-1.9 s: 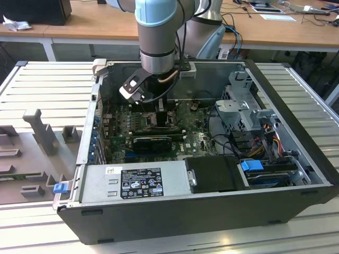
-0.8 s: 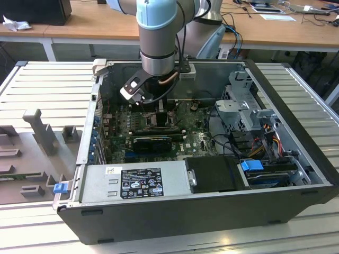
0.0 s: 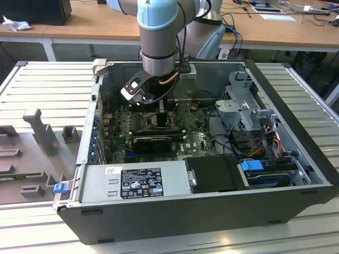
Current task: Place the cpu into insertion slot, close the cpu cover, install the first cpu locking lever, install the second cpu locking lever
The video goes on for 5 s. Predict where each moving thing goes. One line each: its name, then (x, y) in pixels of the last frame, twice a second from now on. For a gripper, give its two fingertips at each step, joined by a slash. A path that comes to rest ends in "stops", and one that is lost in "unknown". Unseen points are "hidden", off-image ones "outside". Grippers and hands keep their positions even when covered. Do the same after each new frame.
gripper: (161, 127)/(160, 117) (161, 127)/(160, 116) (162, 127)/(160, 114) (161, 118)/(161, 118) (161, 116)/(161, 116) (163, 116)/(163, 116) (163, 115)/(163, 115) (165, 114)/(165, 114) (165, 113)/(165, 112) stops

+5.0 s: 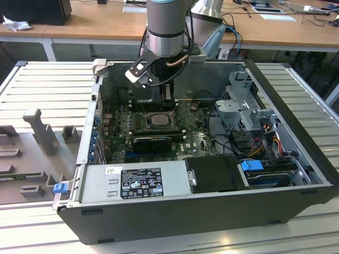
gripper: (166, 110)/(166, 110) (169, 110)/(169, 110) (169, 106)/(169, 106) (171, 105)/(171, 104) (172, 102)/(172, 102) (179, 102)/(179, 102) (187, 104)/(187, 103) (191, 104)/(191, 104) (193, 106)/(193, 105) (192, 108)/(192, 108) (190, 108)/(190, 108)

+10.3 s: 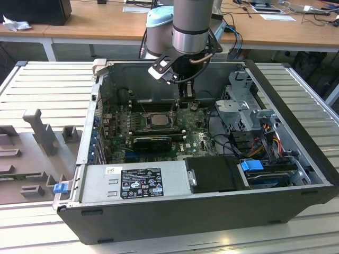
metal CPU locking lever: (176, 115) (176, 115) (175, 115) (175, 115) (175, 115) (175, 115) (174, 115) (174, 115) (173, 115) (172, 116) (169, 118)

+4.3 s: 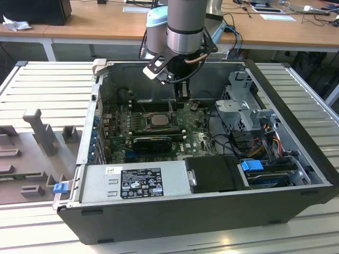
metal CPU socket cover: (171, 110) (168, 112) (165, 115) (163, 117) (160, 120) stops
metal CPU locking lever: (173, 115) (170, 117) (167, 120) (164, 122) (161, 125) stops
gripper: (179, 108)/(179, 108) (178, 108)/(178, 108) (178, 108)/(178, 108) (177, 108)/(177, 108) (175, 108)/(175, 108) (173, 108)/(173, 108) (172, 108)/(172, 108) (170, 111)/(170, 111) (165, 112)/(165, 112) (161, 112)/(161, 112) (160, 112)/(160, 112)

